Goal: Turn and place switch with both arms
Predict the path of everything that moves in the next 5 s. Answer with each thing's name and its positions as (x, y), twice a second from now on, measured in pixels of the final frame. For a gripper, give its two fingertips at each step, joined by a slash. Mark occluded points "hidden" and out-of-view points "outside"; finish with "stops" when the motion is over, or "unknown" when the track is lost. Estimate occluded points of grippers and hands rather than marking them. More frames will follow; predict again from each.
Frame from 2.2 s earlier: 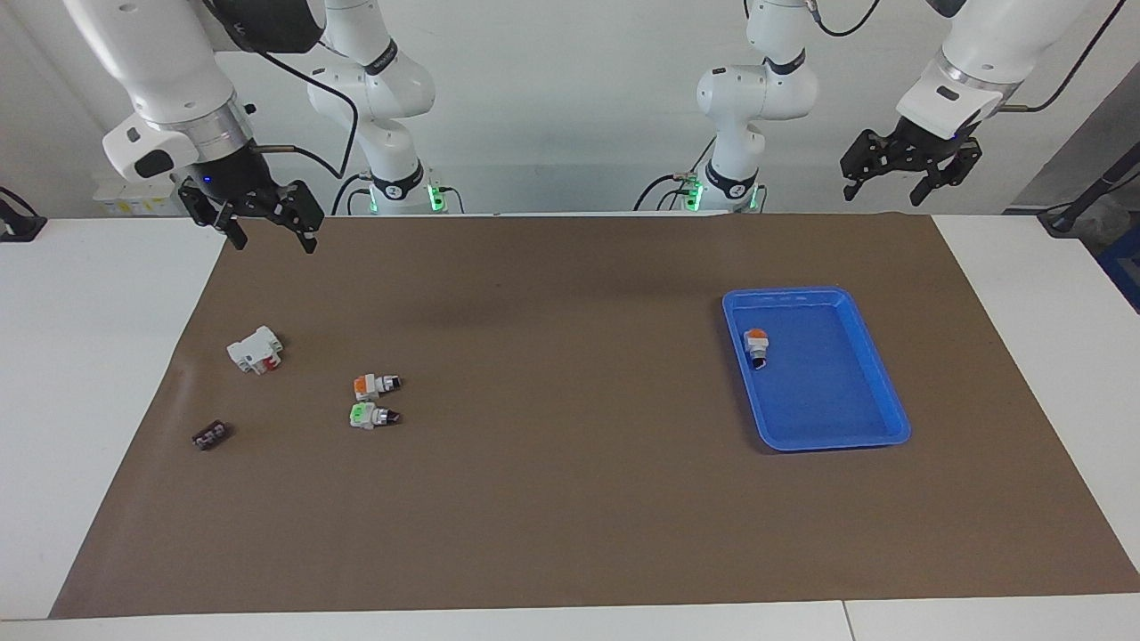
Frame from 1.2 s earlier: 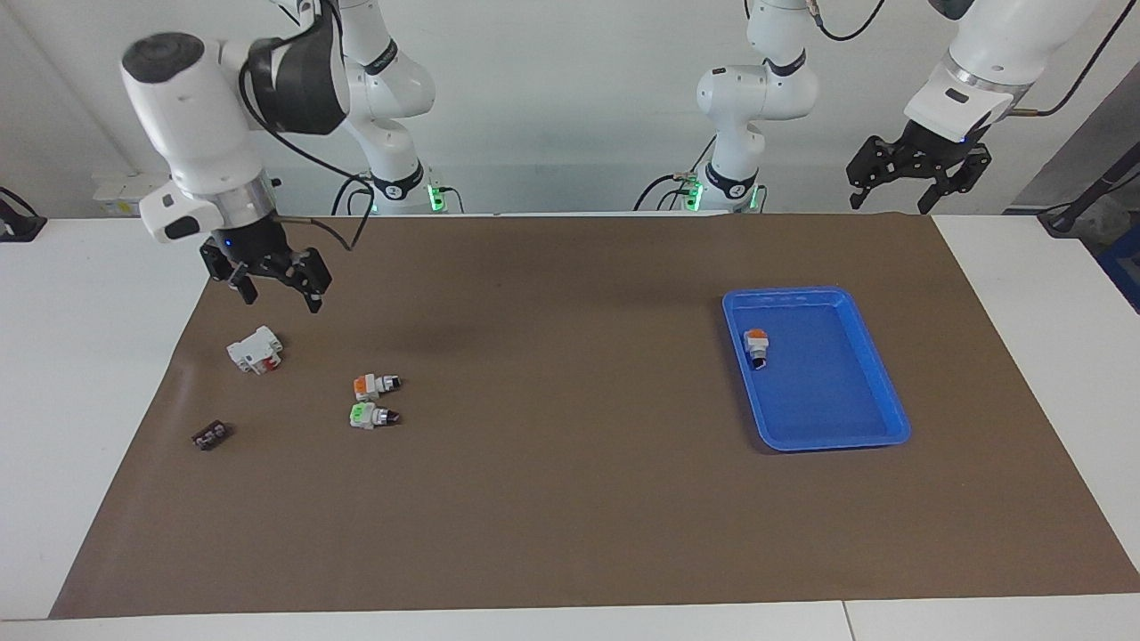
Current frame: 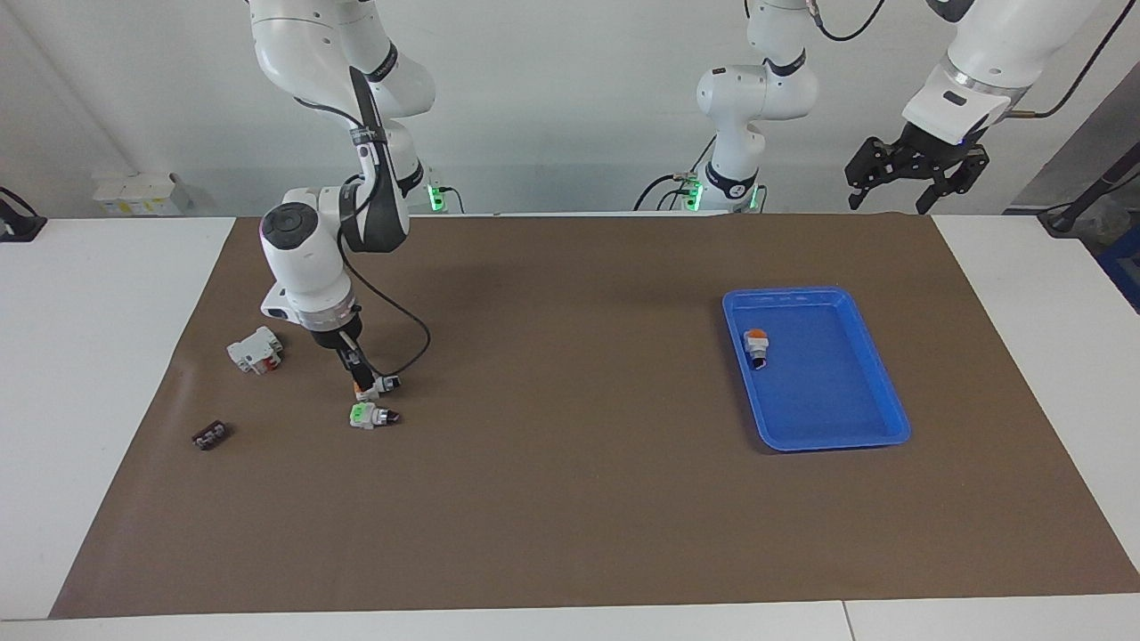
white rotary switch with orange base: (376, 385) (376, 385) (376, 384) (375, 379) (398, 368) (467, 330) (531, 292) (613, 268) (657, 257) stops
robot's left gripper: (858, 204)/(921, 208) (858, 204)/(921, 208) (858, 204)/(921, 208) (858, 204)/(921, 208) (858, 204)/(921, 208) (858, 204)/(921, 208) (858, 204)/(921, 208) (851, 204)/(914, 208) (806, 198)/(865, 209) (773, 200)/(818, 212) (750, 219)/(766, 208)
robot's right gripper: (348, 356)/(367, 390) (353, 364)/(369, 398) (358, 367)/(374, 399) (368, 378)/(375, 394) (388, 370)/(394, 387) (469, 326)/(473, 346) (530, 287)/(533, 307) (611, 270)/(615, 287) (657, 257)/(661, 273) stops

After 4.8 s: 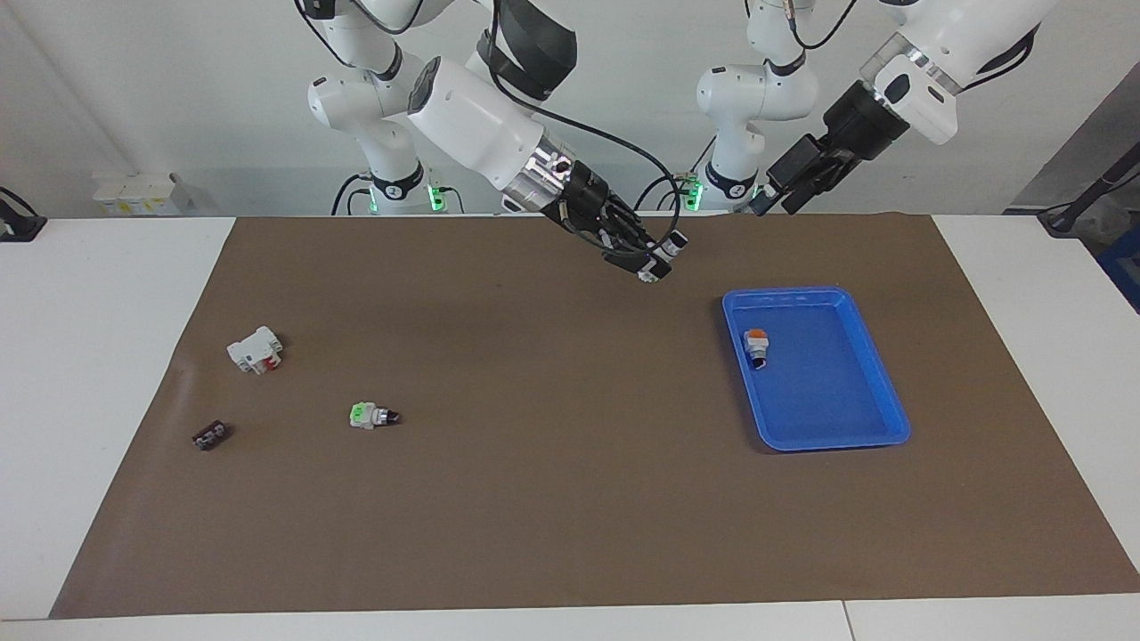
robot's left gripper: (759, 208)/(790, 209) (731, 222)/(735, 203) (710, 235)/(704, 219) (678, 244)/(675, 228) (677, 237)/(674, 226) (682, 243)/(679, 232) (682, 245)/(680, 237) (680, 243)/(679, 237) (683, 244)/(687, 242) stops

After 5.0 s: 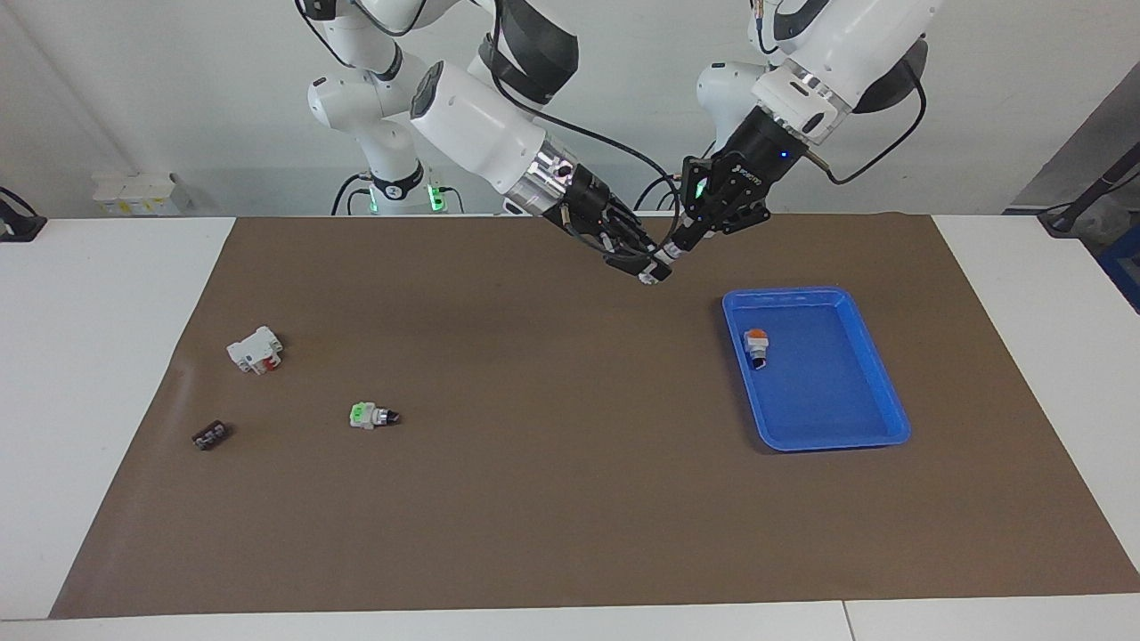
white rotary switch with orange base: (663, 260) (663, 260) (663, 260) (663, 257) (683, 262) (725, 283) (788, 307) (800, 326) (801, 343) (786, 345) (786, 345)
robot's left gripper: (680, 242)/(686, 245) (677, 239)/(684, 244) (677, 237)/(683, 242) (679, 236)/(685, 241) (689, 236)/(695, 241) (736, 256)/(742, 260) (806, 285)/(811, 289) (825, 306)/(829, 311) (819, 332)/(822, 336) (809, 325)/(818, 339) (801, 288)/(842, 320)
robot's right gripper: (662, 259)/(666, 276) (661, 260)/(666, 277) (662, 258)/(667, 275) (663, 258)/(668, 274) (631, 243)/(640, 278) (556, 243)/(571, 271) (463, 272)/(499, 294) (346, 291)/(393, 309) (286, 263)/(342, 276) (289, 241)/(346, 254) (289, 242)/(344, 255)

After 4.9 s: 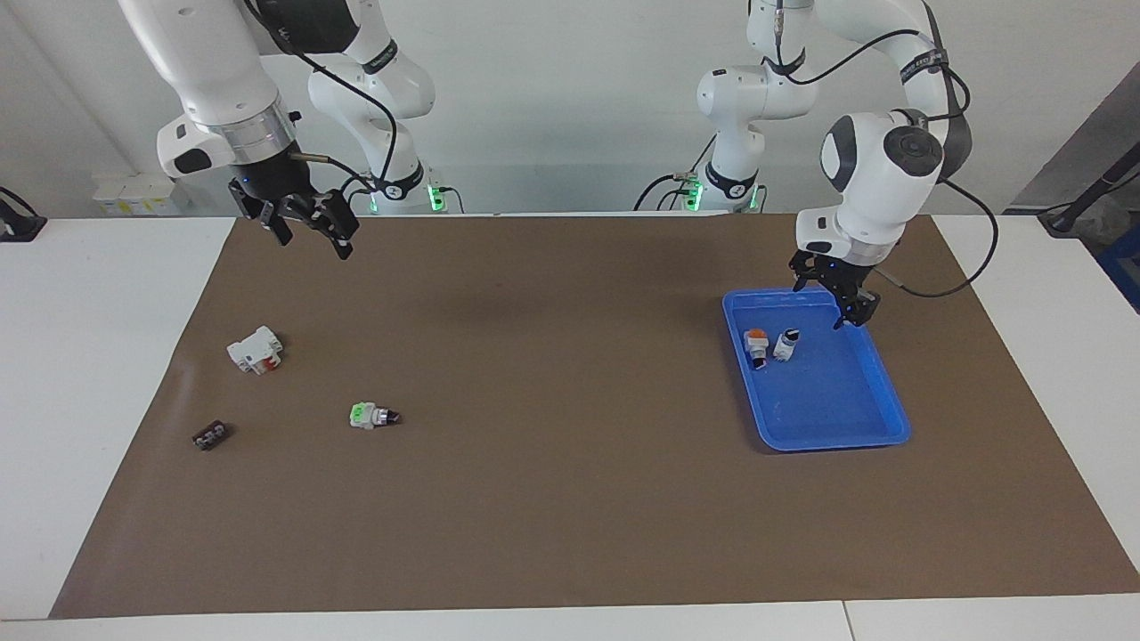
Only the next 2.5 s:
robot's left gripper: (801, 292)/(839, 325) (798, 281)/(847, 302) (811, 291)/(867, 295) (846, 246)/(910, 251) (866, 214)/(933, 220) (865, 203)/(930, 208)
robot's right gripper: (289, 242)/(345, 255) (274, 244)/(331, 256) (249, 237)/(309, 246) (254, 239)/(314, 246) (250, 237)/(312, 246) (245, 225)/(307, 234)

